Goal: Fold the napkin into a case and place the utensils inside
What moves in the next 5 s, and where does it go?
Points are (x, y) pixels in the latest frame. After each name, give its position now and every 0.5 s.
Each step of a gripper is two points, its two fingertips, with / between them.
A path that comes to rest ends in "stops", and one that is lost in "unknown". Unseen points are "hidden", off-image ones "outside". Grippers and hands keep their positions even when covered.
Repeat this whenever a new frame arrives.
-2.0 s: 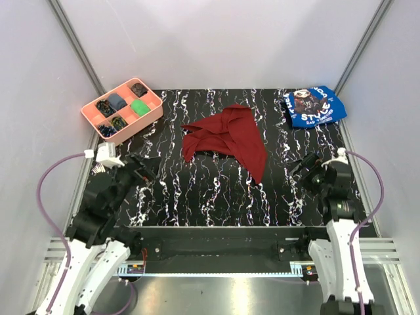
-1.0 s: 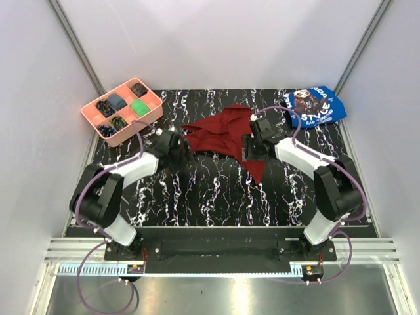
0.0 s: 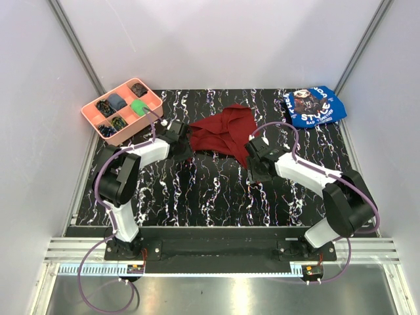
dark red napkin: (230, 137) (230, 137) (226, 145) (221, 167) (216, 187) (222, 172) (225, 161) (226, 156) (225, 147) (224, 141) (224, 141)
left gripper: (192, 156)/(182, 161) (189, 158)/(184, 160) (165, 154)/(163, 156) (109, 150)/(110, 154) (144, 125)/(143, 129) (169, 118)/(167, 120) (171, 125)/(169, 127) (171, 134)/(169, 136) (174, 118)/(166, 124) (178, 118)/(167, 126) (177, 152)/(166, 160)
right gripper: (251, 182)/(264, 181) (255, 181)/(261, 181) (276, 168)/(278, 169) (325, 158)/(323, 161) (301, 127)/(301, 131) (281, 116)/(282, 118) (278, 121)/(280, 124) (279, 129)/(281, 132) (271, 119)/(281, 124) (269, 119)/(284, 126) (278, 144)/(291, 152)

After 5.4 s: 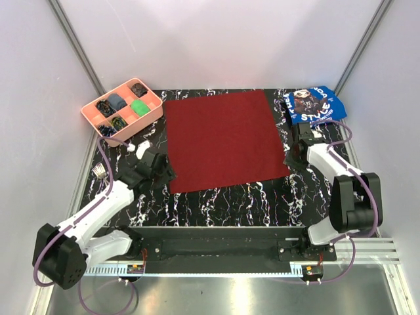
dark red napkin: (224, 141) (224, 141) (224, 142) (224, 142) (224, 142) (224, 142) (227, 145) (232, 151) stops
left gripper: (176, 177)/(165, 184) (178, 180)/(167, 189) (182, 183)/(168, 192) (183, 186)/(168, 195) (180, 186)/(165, 195) (176, 185)/(164, 193) (172, 181)/(164, 188) (172, 181)/(164, 187) (180, 188)/(167, 197) (184, 188)/(170, 198) (180, 185)/(167, 194)
right gripper: (284, 162)/(297, 170) (282, 167)/(293, 174) (282, 170)/(289, 175) (283, 170)/(287, 174) (283, 170)/(286, 173) (284, 170)/(287, 173) (285, 170)/(287, 173) (286, 173)/(288, 175) stops

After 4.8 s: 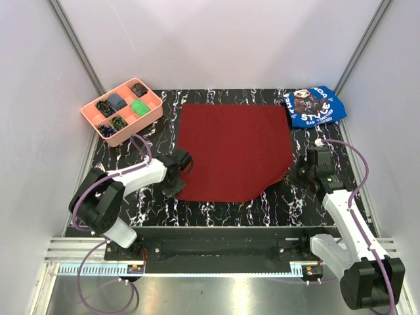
dark red napkin: (232, 151) (229, 161) (224, 176) (224, 192) (224, 180) (224, 166) (224, 176) (224, 179) (224, 181) (224, 178) (223, 170)
left gripper: (184, 187)/(171, 196) (166, 180)/(157, 188) (139, 170)/(137, 175) (124, 143)/(123, 147) (165, 120)/(163, 123) (172, 131)/(170, 133) (168, 170)/(166, 172) (166, 181)/(164, 183) (166, 193)/(163, 196) (168, 193)/(164, 197) (169, 185)/(165, 190)
right gripper: (287, 175)/(289, 177) (296, 175)/(297, 178) (311, 176)/(310, 179) (322, 164)/(321, 167) (285, 116)/(287, 120) (276, 123)/(278, 126) (282, 168)/(284, 171) (287, 181)/(289, 184) (287, 193)/(289, 197) (286, 195)/(288, 198) (285, 185)/(287, 188)

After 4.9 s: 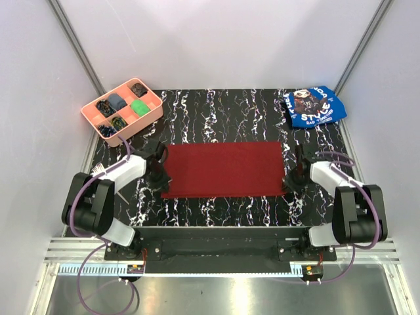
left gripper: (170, 186)/(166, 190) (168, 184)/(164, 190) (169, 186)/(164, 192) (168, 181)/(160, 189) (166, 175)/(153, 184) (170, 168)/(160, 175) (172, 179)/(162, 185) (165, 190)/(160, 195) (164, 189)/(160, 193) (164, 184)/(159, 189) (167, 181)/(159, 186)
right gripper: (284, 185)/(287, 188) (285, 184)/(288, 188) (283, 189)/(288, 194) (283, 185)/(290, 193) (283, 179)/(293, 190) (276, 164)/(287, 172) (268, 163)/(277, 168) (266, 167)/(276, 171) (266, 170)/(276, 174) (270, 168)/(281, 174) (277, 166)/(289, 174)

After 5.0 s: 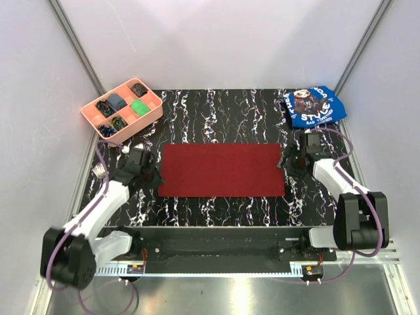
dark red napkin: (222, 171) (222, 171) (222, 171) (227, 171) (220, 170) (213, 170) (206, 170) (203, 171) (200, 171) stops
left gripper: (165, 182)/(157, 187) (185, 170)/(176, 175) (200, 166)/(190, 170) (232, 166)/(225, 169) (217, 173)/(210, 177) (200, 180)/(193, 184) (184, 186)/(178, 191) (178, 186)/(173, 191) stops
right gripper: (278, 166)/(289, 174) (272, 169)/(284, 174) (275, 167)/(280, 171) (279, 166)/(284, 169) (253, 164)/(258, 166) (226, 162)/(230, 163) (201, 160)/(205, 161) (193, 160)/(196, 162) (185, 161)/(189, 162) (180, 162)/(184, 163) (178, 164)/(182, 166)

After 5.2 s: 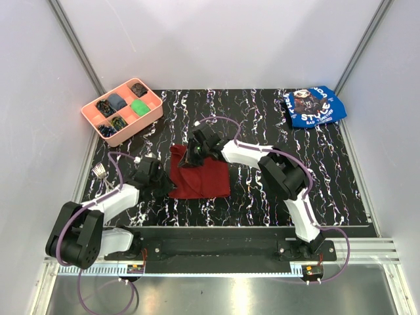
left gripper: (177, 187)/(171, 191) (174, 174)/(165, 179) (187, 165)/(177, 170) (207, 164)/(198, 167) (204, 172)/(199, 174) (181, 189)/(176, 193) (177, 173)/(170, 176) (180, 164)/(172, 168) (180, 158)/(173, 162) (179, 154)/(173, 158) (178, 152)/(173, 156)
right gripper: (178, 165)/(182, 167) (176, 165)/(188, 169) (193, 166)/(204, 169) (213, 174)/(218, 176) (213, 175)/(218, 177) (213, 175)/(218, 176) (212, 175)/(217, 176) (222, 188)/(227, 190) (221, 162)/(226, 165) (222, 148)/(227, 151) (224, 142)/(228, 145)

